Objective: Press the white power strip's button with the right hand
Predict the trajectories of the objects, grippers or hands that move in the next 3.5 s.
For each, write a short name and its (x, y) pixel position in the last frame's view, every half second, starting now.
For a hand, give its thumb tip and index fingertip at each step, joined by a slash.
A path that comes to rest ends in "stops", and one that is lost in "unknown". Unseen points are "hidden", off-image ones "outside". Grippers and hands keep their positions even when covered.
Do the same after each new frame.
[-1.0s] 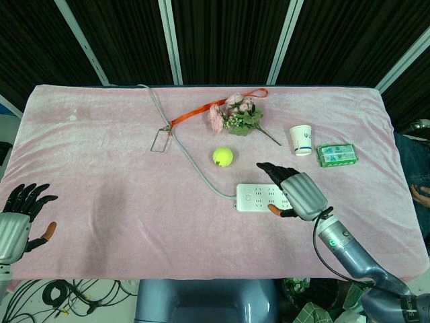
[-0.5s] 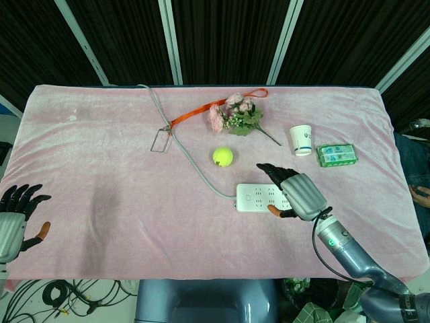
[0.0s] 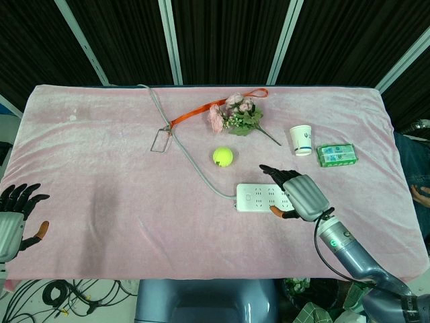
right robot hand: (271, 207)/(259, 166) (284, 199)/(267, 177) (267, 212)/(251, 194) (256, 211)/(241, 194) (258, 211)/(244, 198) (260, 211)/(246, 197) (261, 211)/(248, 197) (260, 206)/(247, 189)

